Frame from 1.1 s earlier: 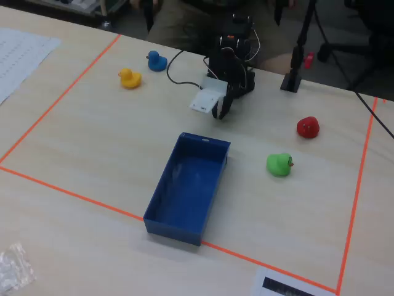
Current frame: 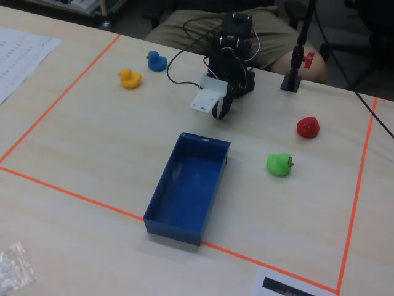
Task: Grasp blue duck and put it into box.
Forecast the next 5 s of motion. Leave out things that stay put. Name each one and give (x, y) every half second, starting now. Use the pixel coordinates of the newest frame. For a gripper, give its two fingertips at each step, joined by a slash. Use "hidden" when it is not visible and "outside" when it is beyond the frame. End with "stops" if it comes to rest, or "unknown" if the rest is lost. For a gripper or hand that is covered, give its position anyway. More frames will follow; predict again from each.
blue rubber duck: (157, 62) (157, 62) (157, 62) (157, 62) (157, 62) (157, 62) (157, 62) (159, 60) (163, 59) (158, 57) (199, 83)
gripper: (218, 119)/(219, 119) (218, 119)/(219, 119) (217, 119)/(218, 119) (197, 105)/(199, 106) (119, 17)/(117, 29) (128, 13)/(124, 26) (144, 46)/(142, 59) (149, 55)/(147, 68) (154, 59)/(154, 63) (153, 62)/(152, 63) (171, 91)/(171, 92)

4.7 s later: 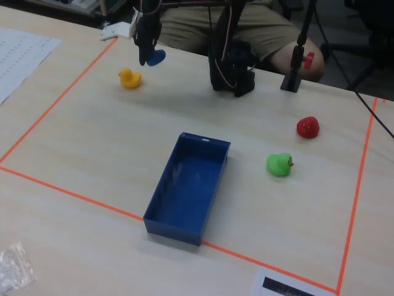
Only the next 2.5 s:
blue rubber duck: (154, 56) (230, 101) (220, 142) (181, 185) (179, 191) (179, 191)
gripper: (144, 63)/(143, 64) (214, 118)/(215, 118) (208, 161)/(210, 162) (182, 167)/(192, 172) (200, 111)/(200, 111) (208, 122)/(208, 122)

